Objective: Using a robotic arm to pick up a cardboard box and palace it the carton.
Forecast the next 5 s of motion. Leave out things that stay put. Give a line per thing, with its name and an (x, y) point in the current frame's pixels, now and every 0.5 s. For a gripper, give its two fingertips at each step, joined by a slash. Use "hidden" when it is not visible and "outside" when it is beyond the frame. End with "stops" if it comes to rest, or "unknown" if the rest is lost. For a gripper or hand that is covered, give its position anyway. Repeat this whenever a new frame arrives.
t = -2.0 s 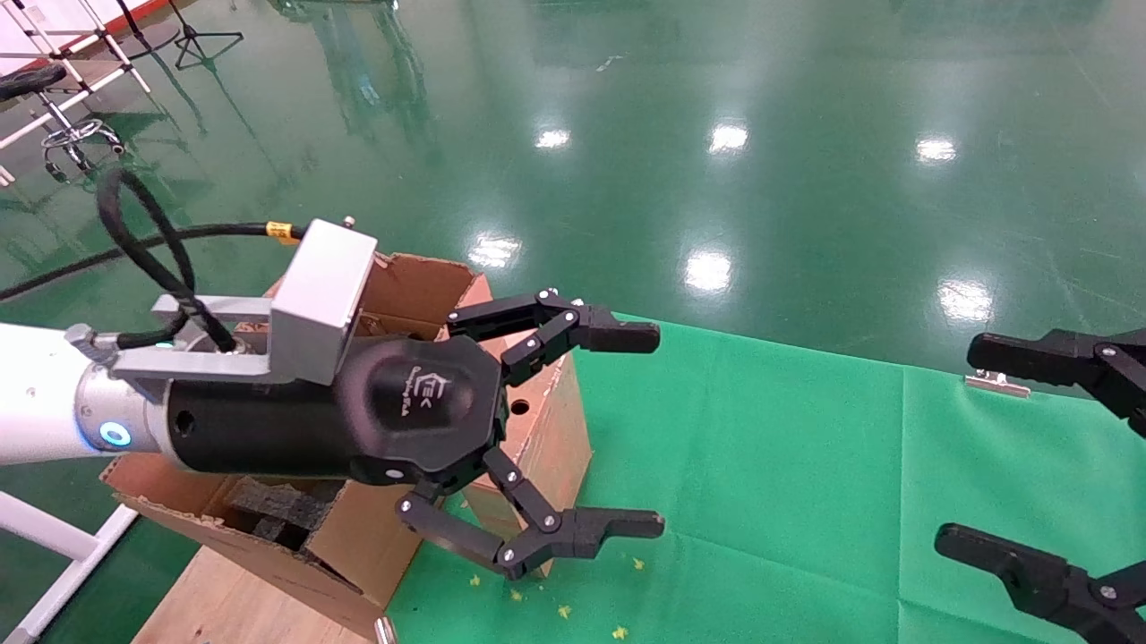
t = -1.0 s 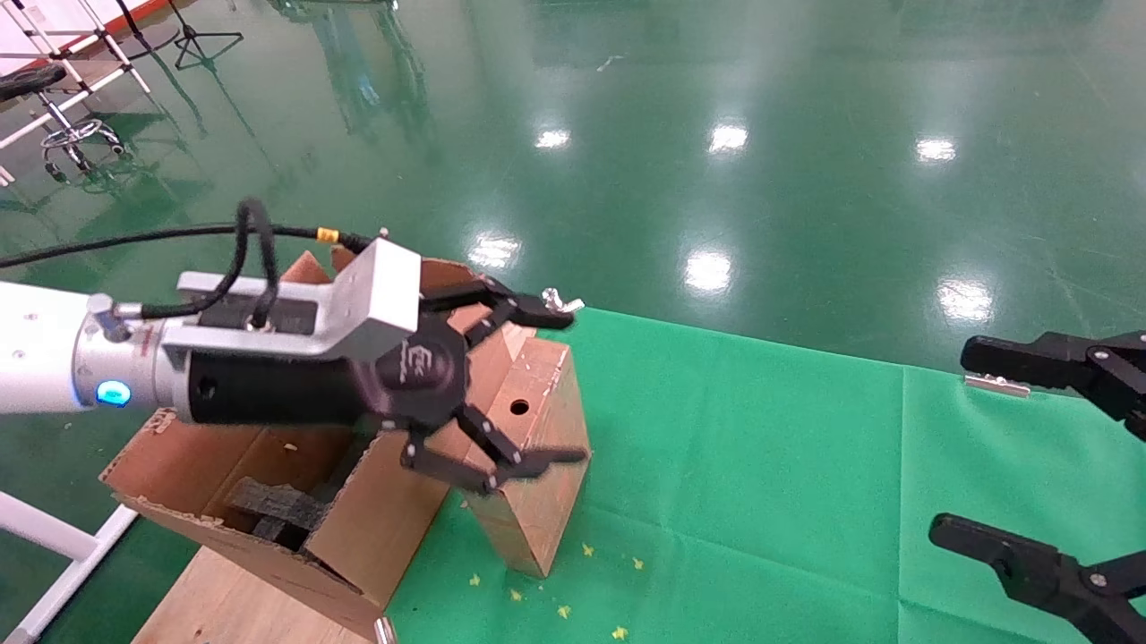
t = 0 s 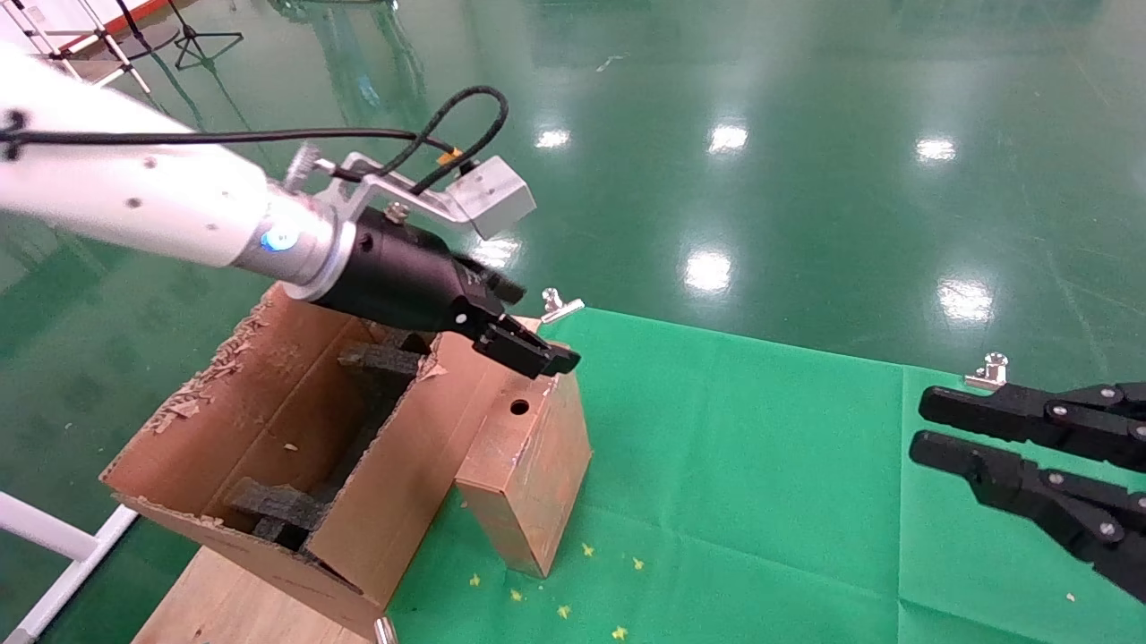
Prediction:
small brown cardboard box: (526, 454) (526, 454) (526, 454) (526, 454) (526, 454) (531, 459) (420, 372) (279, 261) (273, 331) (269, 392) (272, 422)
robot's left gripper: (565, 372)/(527, 317) (566, 406)/(513, 368) (574, 435)/(521, 394) (571, 439)/(519, 398) (571, 438)/(523, 400) (565, 427)/(533, 401) (493, 259)/(475, 245) (309, 243)/(292, 229) (267, 323)/(251, 312) (269, 360)/(254, 351) (276, 402)/(263, 394)
robot's right gripper: (1097, 503)/(1105, 453) (1096, 482)/(1098, 471) (1096, 481)/(1098, 472) (1096, 481)/(1098, 471) (1096, 497)/(1103, 457) (1109, 538)/(1125, 430) (1138, 584)/outside outside stops

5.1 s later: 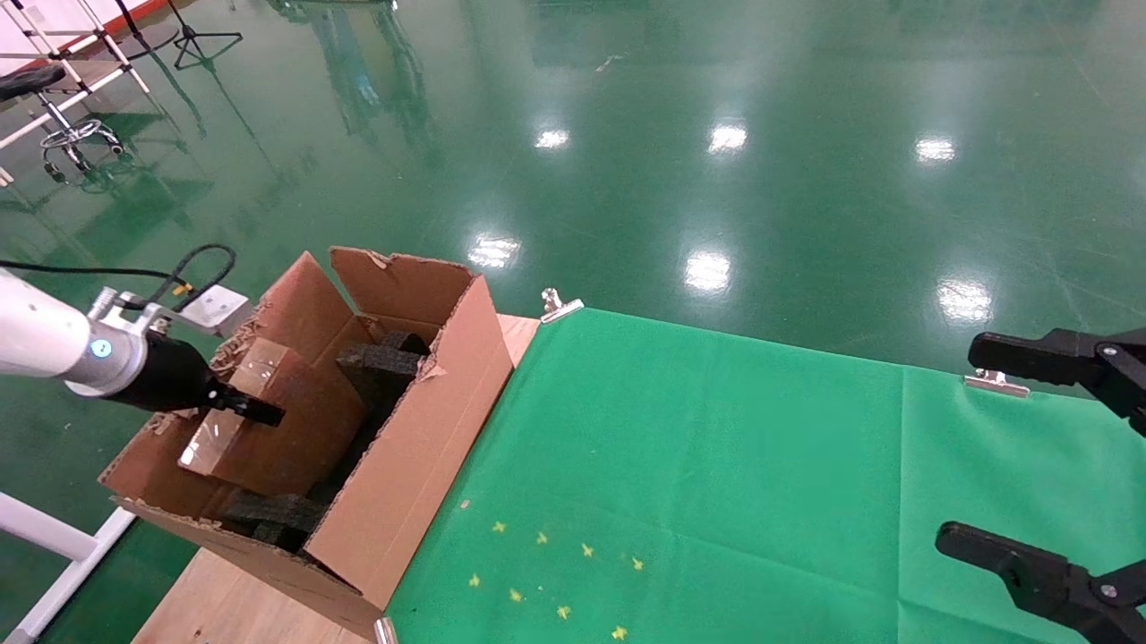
small brown cardboard box: (272, 428) (283, 437) (288, 435) (307, 447) (335, 471) stops
robot's left gripper: (279, 407)/(266, 399) (291, 411)/(278, 405) (294, 414)/(274, 404) (309, 391)/(274, 371) (369, 330)/(331, 302) (396, 326)/(359, 294) (479, 330)/(449, 287) (554, 353)/(531, 290) (613, 402)/(598, 307) (651, 502)/(650, 350) (654, 526)/(656, 361)

